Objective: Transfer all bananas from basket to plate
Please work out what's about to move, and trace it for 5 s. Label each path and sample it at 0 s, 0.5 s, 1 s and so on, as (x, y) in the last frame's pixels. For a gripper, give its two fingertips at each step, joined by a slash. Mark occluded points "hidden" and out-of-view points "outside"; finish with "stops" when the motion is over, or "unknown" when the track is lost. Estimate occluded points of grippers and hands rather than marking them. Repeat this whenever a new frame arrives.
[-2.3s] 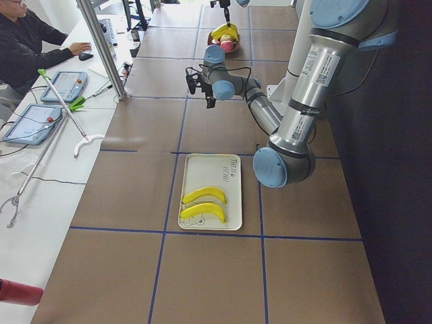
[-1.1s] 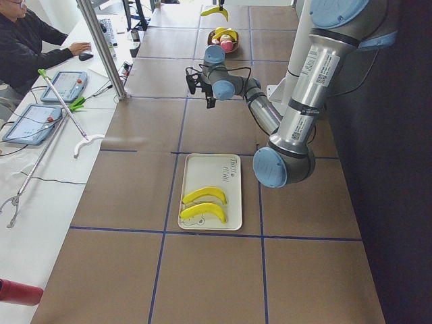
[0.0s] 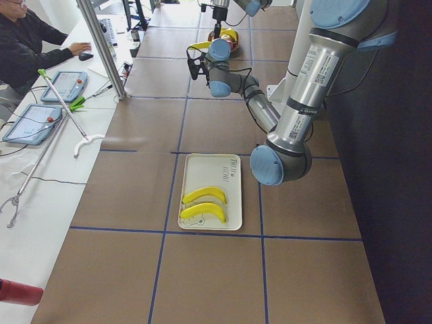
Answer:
yellow banana: (205, 47) (216, 56) (221, 60) (223, 62) (224, 64) (213, 78) (203, 92) (199, 128) (204, 167) (206, 178) (206, 180)
robot's left gripper: (208, 84)/(203, 67) (211, 70)/(205, 52) (213, 68)/(208, 51) (213, 67)/(209, 55) (213, 62)/(211, 56) (210, 65)/(208, 59) (193, 88)/(190, 82) (185, 142)/(184, 136) (192, 175)/(190, 169) (194, 174)/(190, 160) (196, 146)/(192, 130)
robot's right gripper: (215, 46)/(215, 45) (227, 59)/(227, 59) (232, 61)/(231, 61) (232, 61)/(231, 60) (233, 61)/(232, 60) (236, 55)/(234, 55) (236, 43)/(234, 44) (229, 35)/(228, 36) (222, 35)/(223, 34) (219, 34)/(221, 31) (225, 28)/(224, 23)

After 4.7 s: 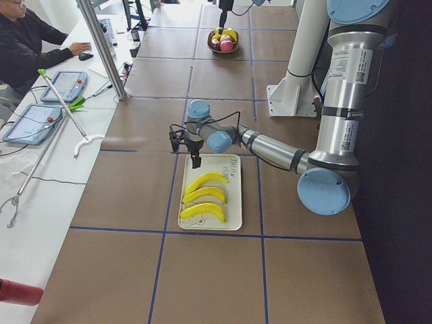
darker yellow banana: (225, 34) (225, 34) (225, 34) (225, 34) (225, 34) (225, 34) (225, 34) (224, 32) (218, 32) (208, 38) (199, 44)
robot's left gripper: (195, 167)/(191, 152) (196, 137)/(192, 122) (198, 121)/(193, 105) (199, 117)/(194, 101) (199, 116)/(194, 100) (199, 115)/(194, 100) (199, 115)/(194, 100) (199, 116)/(194, 101) (199, 115)/(195, 100) (200, 113)/(196, 97) (200, 103)/(196, 87)
robot's right gripper: (221, 34)/(221, 30) (227, 24)/(226, 19) (229, 17)/(231, 13) (225, 21)/(231, 21) (229, 26)/(236, 25) (232, 31)/(238, 30) (230, 33)/(235, 32) (231, 33)/(234, 32) (225, 21)/(226, 21) (208, 23)/(209, 24) (200, 39)/(200, 39)

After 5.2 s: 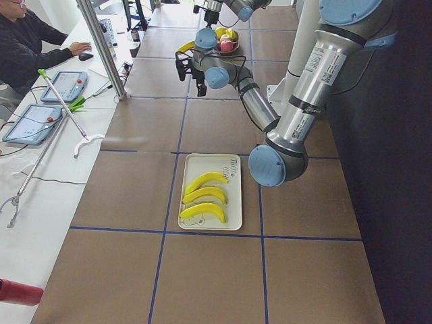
darker yellow banana: (194, 47) hidden hidden hidden (215, 63) (209, 73) (201, 86) (200, 121) (201, 158) (204, 161) (207, 164)
robot's left gripper: (199, 95)/(195, 79) (197, 80)/(190, 63) (205, 72)/(198, 56) (209, 68)/(202, 52) (208, 65)/(205, 57) (205, 63)/(202, 58) (198, 82)/(196, 77) (193, 126)/(192, 121) (197, 161)/(196, 156) (204, 161)/(203, 156) (207, 162)/(204, 151)
robot's right gripper: (204, 48)/(205, 47) (219, 63)/(218, 61) (222, 64)/(221, 62) (223, 64)/(222, 62) (223, 63)/(222, 61) (225, 59)/(223, 57) (225, 48)/(223, 46) (217, 36)/(215, 32) (210, 25)/(207, 19) (206, 19)/(204, 13) (209, 17)/(207, 11)

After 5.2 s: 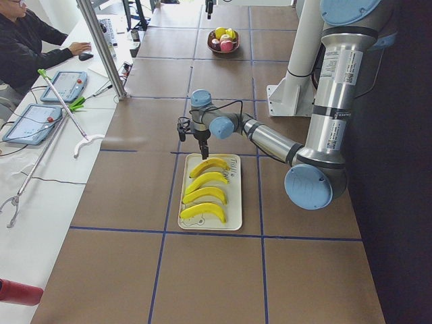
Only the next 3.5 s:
robot's left gripper: (205, 158)/(201, 144) (188, 155)/(189, 139) (174, 200)/(180, 179) (184, 247)/(190, 220) (183, 239)/(186, 213) (184, 238)/(187, 212) stops
robot's right gripper: (209, 18)/(207, 11) (206, 11)/(205, 4) (213, 2)/outside (216, 0)/outside outside outside outside outside

